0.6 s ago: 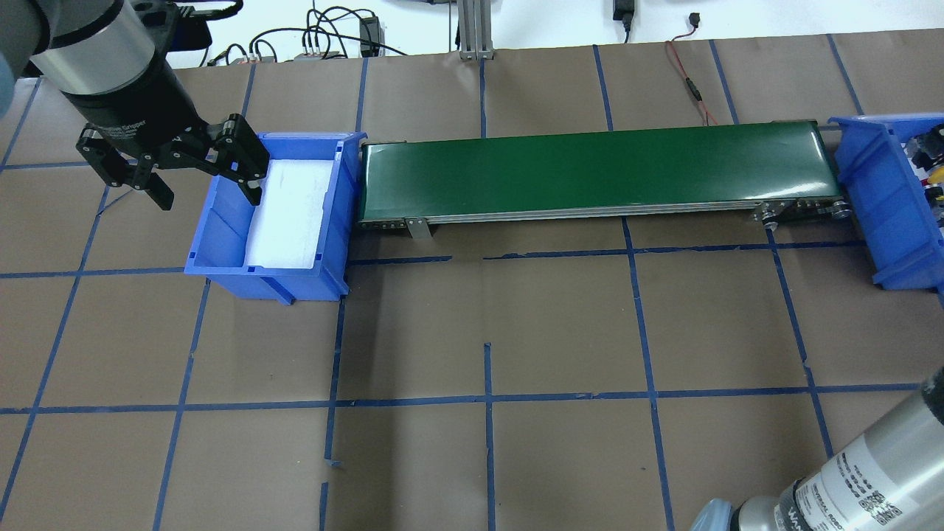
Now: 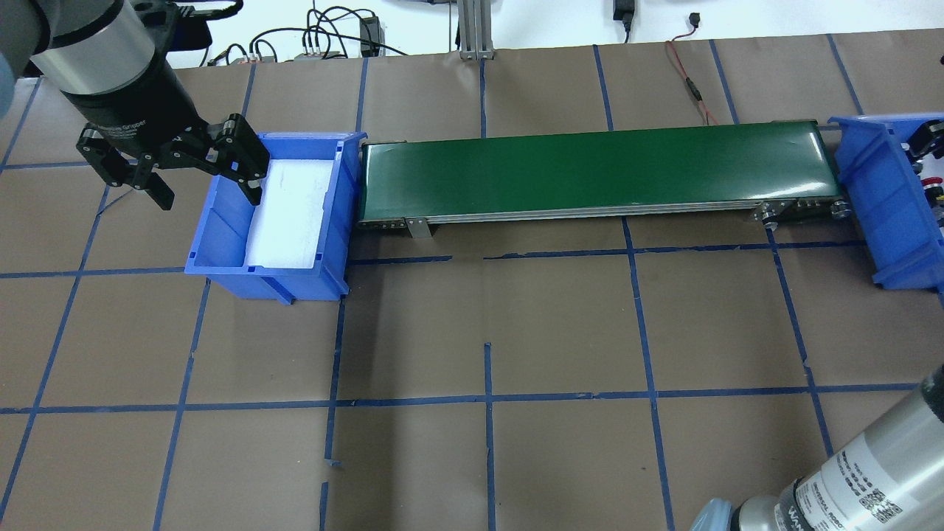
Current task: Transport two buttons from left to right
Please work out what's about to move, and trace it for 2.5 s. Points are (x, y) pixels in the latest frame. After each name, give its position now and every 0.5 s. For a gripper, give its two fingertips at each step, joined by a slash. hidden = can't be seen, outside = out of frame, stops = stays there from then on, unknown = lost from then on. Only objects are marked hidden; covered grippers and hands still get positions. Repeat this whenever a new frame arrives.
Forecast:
robot's right gripper: (915, 156)/(935, 151) (905, 153)/outside outside (891, 106)/outside (747, 100)/(822, 94) (630, 121)/(707, 117)

